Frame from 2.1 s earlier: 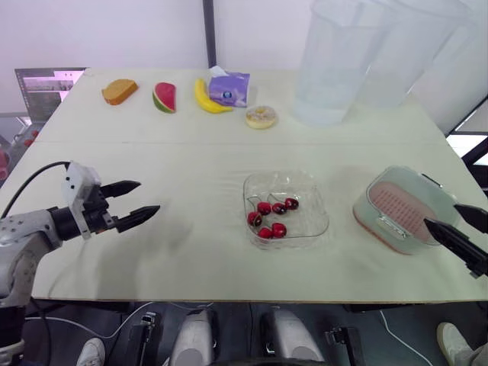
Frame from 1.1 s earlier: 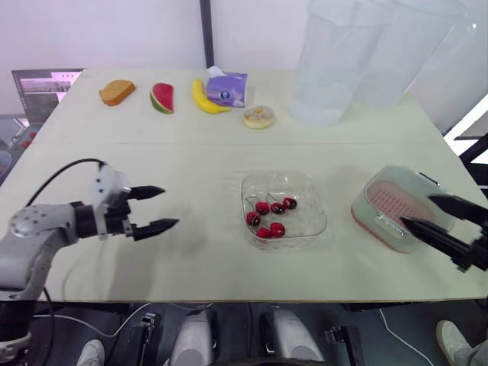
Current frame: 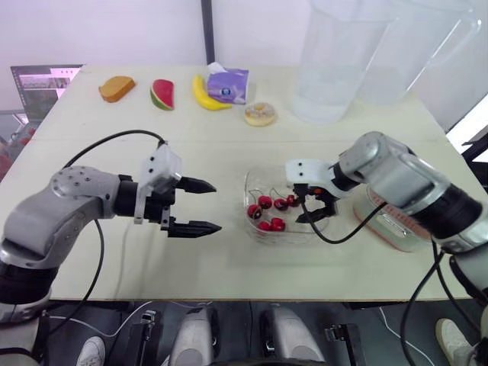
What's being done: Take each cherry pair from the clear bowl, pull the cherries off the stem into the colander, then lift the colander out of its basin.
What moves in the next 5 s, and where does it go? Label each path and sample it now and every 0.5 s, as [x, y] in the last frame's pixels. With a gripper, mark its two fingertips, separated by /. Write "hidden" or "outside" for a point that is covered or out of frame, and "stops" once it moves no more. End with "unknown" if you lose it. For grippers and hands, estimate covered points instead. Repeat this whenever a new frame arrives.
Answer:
red cherry: [293, 201] [291, 205] [295, 188] [290, 179] [276, 185] [275, 185] [274, 186] [276, 184] [267, 174] [270, 162] [266, 168]
red cherry: [281, 204] [277, 207] [278, 187] [272, 179] [258, 188] [258, 188] [251, 188] [253, 184] [250, 170] [253, 159] [251, 157]
green forked cherry stem: [278, 194] [278, 195] [283, 172] [279, 163] [265, 172] [263, 169] [258, 169] [260, 167] [256, 155] [260, 143] [262, 145]
left gripper: [217, 191]/[222, 228] [219, 190]/[225, 227] [222, 177]/[229, 212] [242, 162]/[249, 194] [275, 152]/[280, 179] [277, 162]/[278, 167] [276, 168]/[277, 171] [279, 163]/[279, 166] [276, 149]/[276, 152] [281, 134]/[281, 137] [284, 134]/[284, 137]
right gripper: [293, 193]/[295, 221] [290, 199]/[291, 215] [295, 182]/[295, 193] [292, 173]/[291, 185] [278, 181]/[278, 191] [278, 181]/[278, 192] [276, 182]/[276, 193] [280, 170]/[278, 190] [291, 164]/[280, 195] [277, 149]/[262, 174] [267, 156]/[262, 162]

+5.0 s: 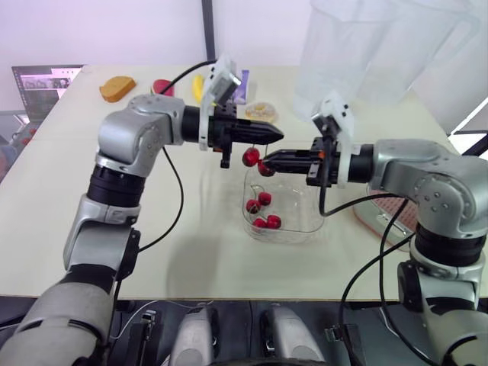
red cherry: [266, 168] [268, 166] [271, 165] [272, 165] [273, 165] [274, 165] [270, 165] [267, 167] [271, 174] [282, 193] [346, 177]
left gripper: [284, 134]/[284, 137] [284, 136]/[283, 139] [285, 136]/[284, 138] [285, 136]/[284, 138] [285, 135]/[284, 138] [285, 135]/[284, 137] [285, 135]/[284, 137] [285, 135]/[284, 137] [285, 140]/[284, 143] [280, 140]/[279, 143] [276, 130]/[275, 132]
right gripper: [267, 156]/[262, 162] [271, 156]/[266, 162] [273, 151]/[262, 170] [275, 151]/[259, 176] [275, 157]/[260, 179] [275, 166]/[265, 180] [272, 161]/[262, 175] [268, 160]/[258, 171] [271, 166]/[263, 175] [281, 186]/[274, 195] [346, 171]/[338, 179]

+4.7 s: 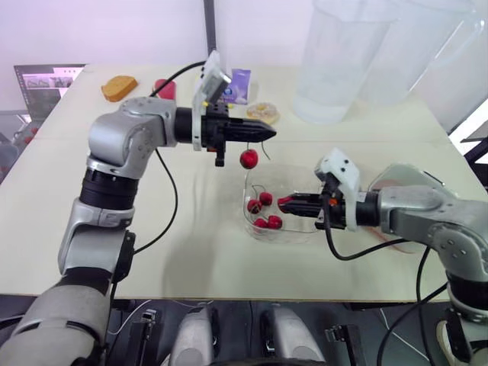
red cherry: [286, 204] [387, 159] [385, 169] [384, 180] [382, 191] stops
red cherry: [249, 159] [249, 157] [252, 158] [255, 160] [258, 161] [273, 166] [288, 172] [303, 178] [389, 192] [398, 211] [395, 208]
green forked cherry stem: [258, 143] [258, 141] [261, 142] [264, 143] [268, 144] [269, 145] [271, 147] [272, 148] [273, 149] [272, 151] [220, 161]
left gripper: [277, 132]/[276, 134] [275, 129]/[274, 131] [279, 130]/[279, 132] [283, 131]/[283, 134] [287, 133]/[287, 135] [286, 133]/[285, 135] [284, 134]/[284, 136] [283, 134]/[282, 136] [285, 136]/[284, 138] [284, 138]/[283, 140] [230, 148]/[229, 151]
right gripper: [286, 197]/[278, 206] [386, 153]/[377, 162] [346, 154]/[333, 165] [307, 154]/[289, 168] [267, 155]/[245, 172] [279, 161]/[261, 174] [290, 166]/[277, 177] [302, 172]/[294, 179] [384, 179]/[383, 193] [394, 174]/[377, 195] [359, 176]/[335, 208]

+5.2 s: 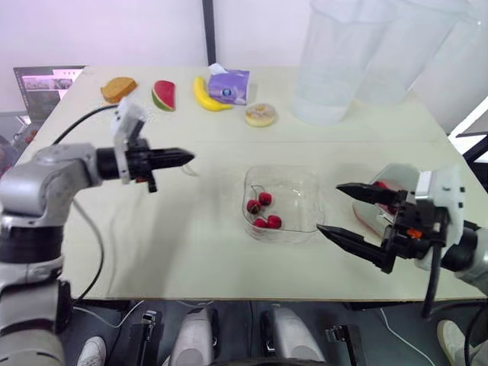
green forked cherry stem: [187, 167] [128, 214] [125, 214] stops
red cherry: [254, 206] [254, 206] [254, 206] [254, 206] [254, 206] [254, 205] [254, 205] [257, 205] [264, 206] [264, 206] [266, 203]
red cherry: [265, 198] [265, 198] [265, 198] [265, 198] [265, 198] [266, 198] [266, 197] [263, 196] [259, 193] [259, 193] [261, 189]
left gripper: [194, 155]/[194, 158] [159, 181]/[169, 191] [169, 133]/[185, 158] [186, 149]/[195, 179] [203, 165]/[204, 200] [214, 175]/[210, 213] [215, 175]/[212, 212] [215, 172]/[213, 210] stops
right gripper: [335, 187]/[316, 225] [332, 182]/[315, 222] [352, 185]/[332, 220] [326, 185]/[310, 218] [301, 186]/[288, 216] [283, 187]/[271, 212] [277, 188]/[264, 206] [272, 190]/[264, 203] [269, 187]/[264, 197] [268, 187]/[261, 203] [273, 194]/[264, 209]

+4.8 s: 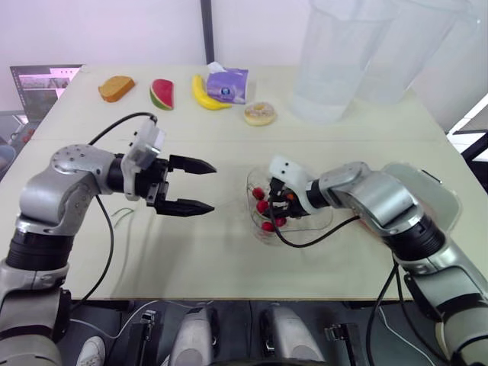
red cherry: [263, 207] [270, 197] [278, 187] [284, 183] [278, 199] [271, 213] [271, 227] stops
red cherry: [258, 193] [264, 183] [270, 172] [273, 168] [264, 183] [255, 200] [252, 216] stops
green forked cherry stem: [252, 191] [259, 180] [265, 169] [271, 163] [265, 175] [255, 192] [252, 207] stops
left gripper: [217, 172]/[215, 209] [218, 170]/[216, 208] [218, 169]/[217, 206] [224, 161]/[222, 198] [249, 149]/[243, 183] [266, 167]/[248, 202] [268, 186]/[242, 223] [258, 201]/[256, 205] [262, 203]/[259, 207] [272, 169]/[256, 195] [270, 194]/[256, 219]
right gripper: [271, 197]/[262, 213] [276, 188]/[267, 203] [282, 179]/[273, 193] [286, 175]/[277, 190] [279, 189]/[272, 208] [271, 202]/[267, 223] [271, 216]/[268, 239] stops

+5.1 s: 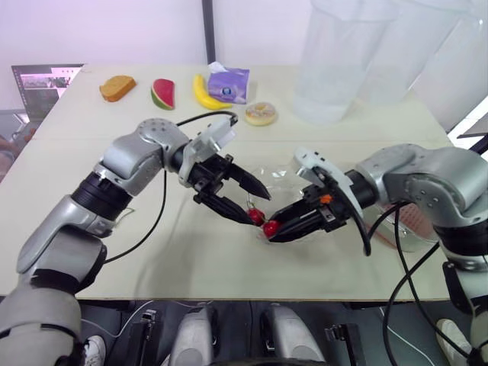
red cherry: [271, 230] [271, 230] [271, 227] [268, 185] [271, 183] [279, 183] [320, 196] [385, 211] hidden hidden hidden
red cherry: [255, 217] [252, 222] [250, 218] [246, 183] [250, 181] [250, 177] [246, 173] [247, 174] [255, 174] stops
green forked cherry stem: [254, 209] [255, 211] [250, 207] [245, 169] [249, 167] [249, 165] [246, 161] [248, 162] [255, 162] stops
left gripper: [270, 199]/[255, 224] [266, 208]/[263, 213] [266, 204]/[264, 208] [258, 165]/[258, 169] [264, 163]/[263, 166] [263, 159]/[262, 163] [256, 154]/[255, 157] [257, 155]/[256, 158] [265, 155]/[265, 158] stops
right gripper: [271, 218]/[268, 241] [270, 219]/[268, 242] [262, 210]/[268, 246] [278, 167]/[266, 197] [264, 167]/[251, 194] [269, 177]/[262, 190] [303, 184]/[295, 195] [340, 165]/[321, 182] [264, 177]/[249, 208] [249, 159]/[230, 188] [249, 166]/[238, 179]

